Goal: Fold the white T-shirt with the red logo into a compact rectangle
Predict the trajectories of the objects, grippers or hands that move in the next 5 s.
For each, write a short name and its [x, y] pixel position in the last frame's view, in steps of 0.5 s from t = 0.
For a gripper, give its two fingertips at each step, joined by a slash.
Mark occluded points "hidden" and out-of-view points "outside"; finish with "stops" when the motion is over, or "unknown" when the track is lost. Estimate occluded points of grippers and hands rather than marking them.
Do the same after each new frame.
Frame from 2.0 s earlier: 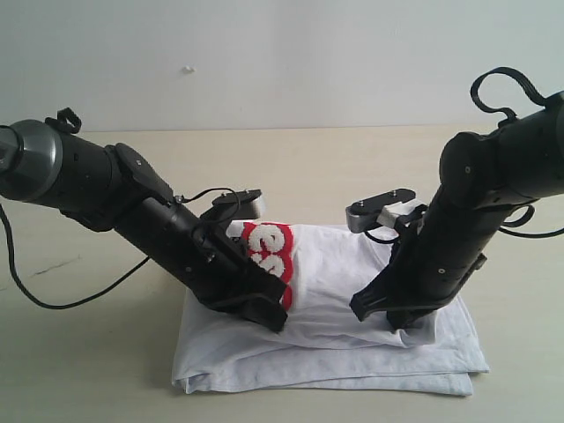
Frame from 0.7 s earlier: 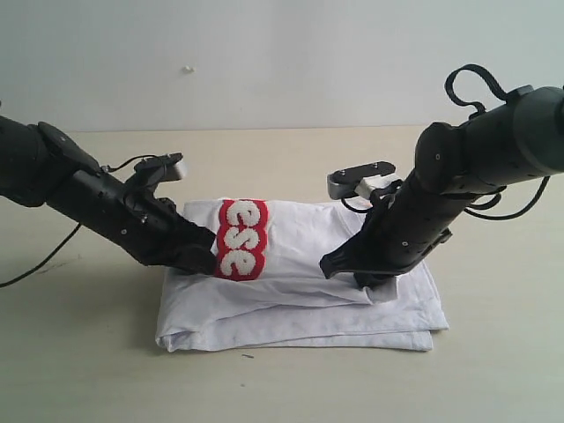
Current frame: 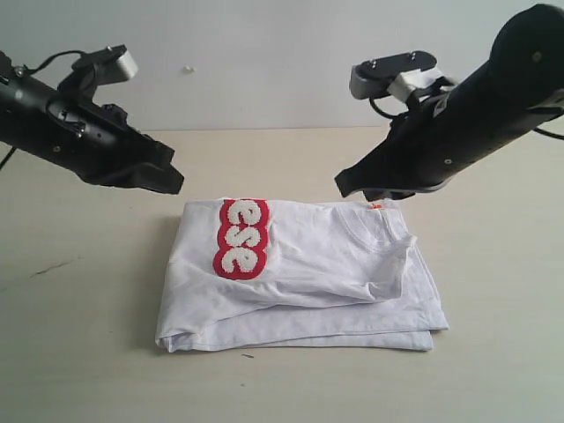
robot's left gripper: [175, 184]/[184, 185] [130, 165]/[131, 165] [57, 179]/[58, 179] outside outside outside outside outside outside outside outside
robot's right gripper: [364, 194]/[373, 191] [411, 176]/[422, 172] [459, 169]/[472, 164] [516, 168]/[530, 162] [531, 180]/[545, 174] stops

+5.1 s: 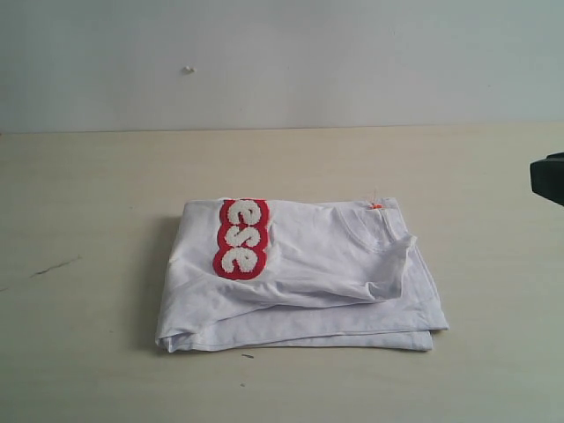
robot's right gripper: [531, 182]/[544, 176] [531, 182]/[544, 176] [531, 182]/[544, 176] [531, 182]/[544, 176] [531, 182]/[544, 176] outside outside outside outside outside outside

